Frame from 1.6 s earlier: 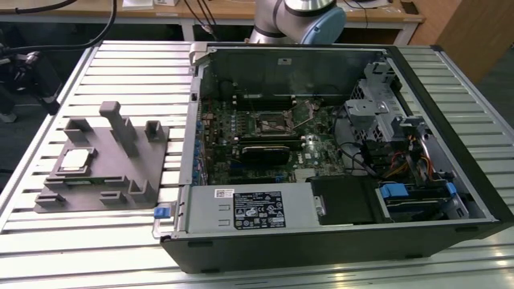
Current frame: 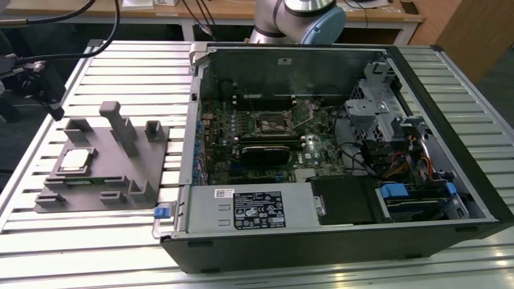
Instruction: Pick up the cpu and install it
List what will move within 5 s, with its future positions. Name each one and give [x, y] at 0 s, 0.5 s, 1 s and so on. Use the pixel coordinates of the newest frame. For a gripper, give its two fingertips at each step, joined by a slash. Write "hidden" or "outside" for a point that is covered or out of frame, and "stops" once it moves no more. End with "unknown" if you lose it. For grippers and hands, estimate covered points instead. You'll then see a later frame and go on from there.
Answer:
gripper: [64, 125]/[24, 126] [67, 128]/[27, 129] [68, 130]/[29, 131] [69, 131]/[30, 132] [70, 132]/[32, 133] [71, 135]/[32, 136] [73, 138]/[35, 139] [75, 141]/[37, 141] stops

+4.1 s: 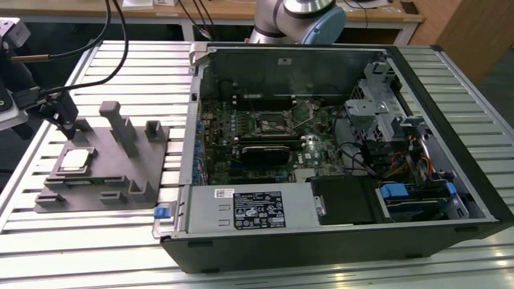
gripper: [76, 142]/[38, 143] [76, 142]/[39, 143] [77, 143]/[41, 143] [78, 145]/[42, 144] [79, 146]/[43, 146] [80, 147]/[44, 146] [81, 148]/[45, 147] [81, 148]/[46, 148] [83, 150]/[47, 150] [84, 151]/[49, 151] [85, 153]/[51, 153]

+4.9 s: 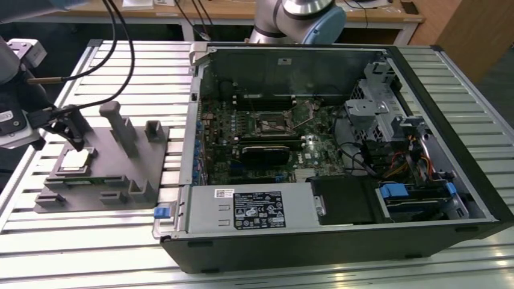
gripper: [85, 153]/[50, 152] [87, 154]/[52, 154] [87, 155]/[53, 155] [89, 156]/[55, 156] [90, 157]/[56, 157] [90, 158]/[56, 157] [91, 158]/[57, 158] [92, 160]/[58, 159] stops

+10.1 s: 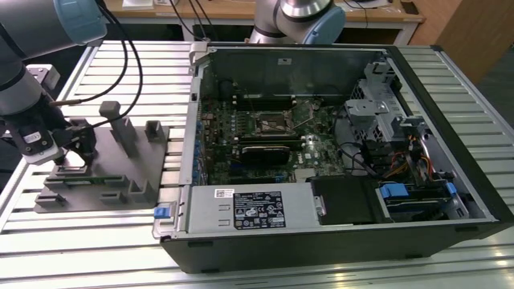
square silver CPU: [76, 159] [75, 158] [73, 158] [71, 155] [71, 154] stops

